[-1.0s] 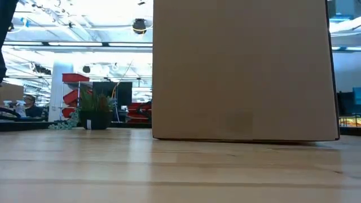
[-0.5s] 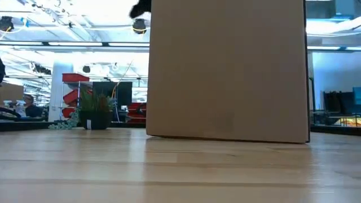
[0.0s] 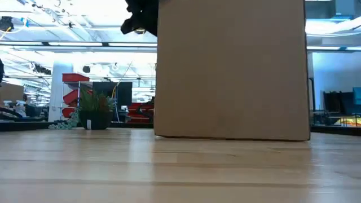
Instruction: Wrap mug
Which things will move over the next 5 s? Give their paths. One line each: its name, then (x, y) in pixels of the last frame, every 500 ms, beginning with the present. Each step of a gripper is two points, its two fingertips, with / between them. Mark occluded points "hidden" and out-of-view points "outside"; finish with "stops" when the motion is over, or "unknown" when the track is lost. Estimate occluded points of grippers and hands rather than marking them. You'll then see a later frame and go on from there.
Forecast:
brown cardboard box: (232, 64) (235, 64) (238, 64) (240, 64) (238, 64) (237, 64) (241, 64) stops
left gripper: (176, 37)/(179, 34) (181, 22)/(184, 19) (186, 13)/(189, 10) (187, 23)/(191, 19) (171, 18)/(174, 16) (147, 12)/(150, 9) (147, 10)/(150, 8) (147, 11)/(151, 8) (147, 11)/(151, 8) (148, 8)/(152, 6) outside

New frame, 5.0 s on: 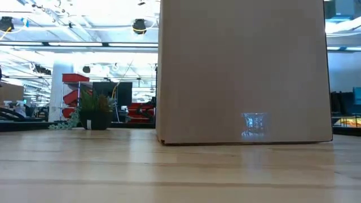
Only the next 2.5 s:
left gripper: outside outside (119, 24)/(119, 20) (112, 39)/(111, 36) (97, 33)/(96, 29) (95, 45)/(95, 41)
right gripper: outside outside (301, 26)/(301, 22) (297, 48)/(297, 44) (293, 47)/(293, 43) (293, 47)/(293, 43)

